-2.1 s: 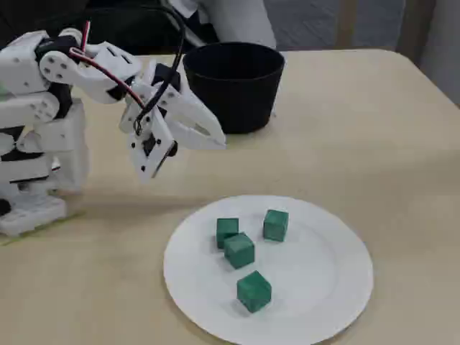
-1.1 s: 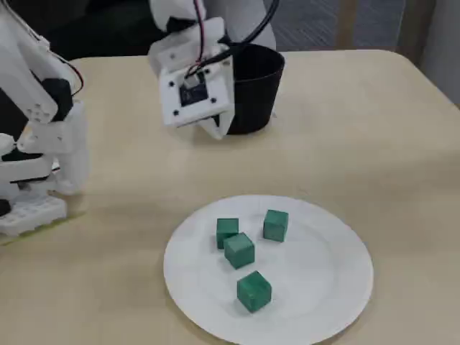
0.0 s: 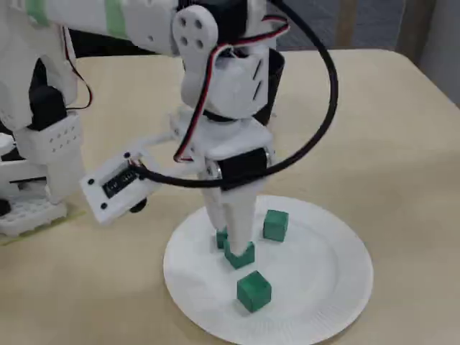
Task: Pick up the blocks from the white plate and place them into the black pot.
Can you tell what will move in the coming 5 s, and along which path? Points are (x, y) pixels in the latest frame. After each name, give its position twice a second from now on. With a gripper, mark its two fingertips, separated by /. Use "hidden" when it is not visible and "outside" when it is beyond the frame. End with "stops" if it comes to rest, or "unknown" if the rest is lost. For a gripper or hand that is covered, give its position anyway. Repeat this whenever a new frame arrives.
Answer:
green cube: (254, 291) (254, 291) (254, 291) (284, 246) (323, 189) (361, 132) hidden (241, 45) hidden hidden hidden
gripper: (215, 230)/(227, 246) (222, 250)/(258, 291) (228, 265)/(263, 302) (239, 281)/(266, 307) (263, 280)/(277, 292) (355, 133)/(376, 128) outside (237, 52)/(245, 42) (236, 58)/(244, 49) (274, 95)/(274, 95) (256, 165)/(256, 165)

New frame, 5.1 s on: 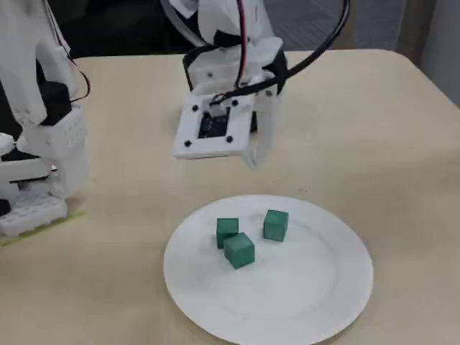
green cube: (275, 225) (275, 225) (275, 225) (275, 225) (275, 225) hidden hidden hidden hidden (251, 38) hidden
gripper: (260, 169)/(260, 169) (256, 206)/(256, 206) (262, 192)/(307, 195) (251, 197)/(310, 209) (240, 205)/(299, 223) (234, 218)/(283, 238) (250, 224)/(265, 231) (295, 193)/(313, 195) (296, 18)/(307, 5) (242, 52)/(250, 42) (245, 62)/(263, 42)

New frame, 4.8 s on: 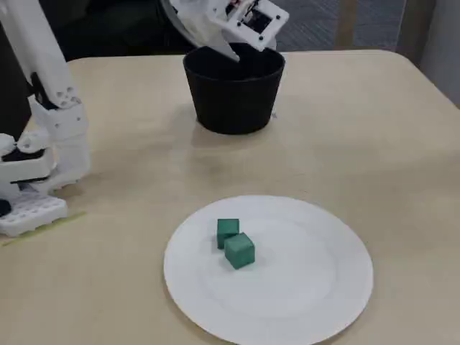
gripper: (241, 58)/(264, 30) (267, 63)/(267, 63) (209, 166)/(273, 157) (175, 188)/(246, 191) (168, 202)/(235, 204) (190, 216)/(265, 211) (208, 222)/(280, 220) (210, 227)/(282, 231) (210, 235)/(277, 243) (216, 239)/(271, 247) (221, 243)/(241, 247)

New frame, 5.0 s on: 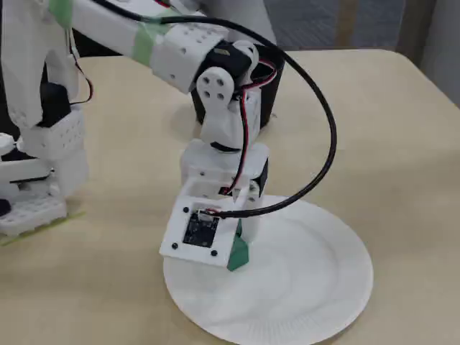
green cube: (231, 232) (251, 164) (271, 96) (241, 37) hidden (247, 55) hidden hidden hidden hidden hidden
gripper: (221, 243)/(241, 247) (242, 233)/(259, 235) (294, 132)/(311, 126) (238, 30)/(252, 21) (225, 44)/(236, 36) (240, 54)/(260, 37) (269, 73)/(269, 73) (239, 187)/(239, 187) (232, 223)/(232, 223) (221, 217)/(236, 238) (204, 209)/(219, 229)

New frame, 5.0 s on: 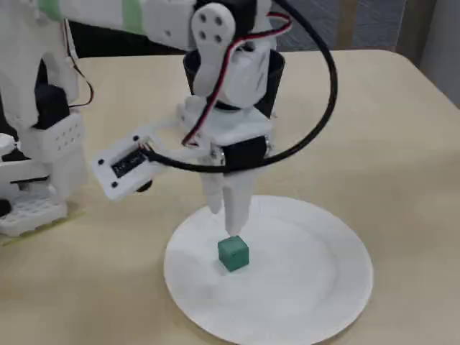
green cube: (234, 253) (234, 253) (234, 253) (234, 253) (244, 239) (328, 34) hidden hidden hidden hidden hidden
gripper: (204, 209)/(219, 229) (192, 222)/(219, 252) (199, 229)/(236, 258) (207, 241)/(238, 265) (239, 238)/(253, 244) (321, 36)/(333, 23) (235, 24)/(242, 12) (238, 48)/(245, 35) (262, 56)/(262, 56) (269, 85)/(269, 85) (229, 140)/(229, 140)

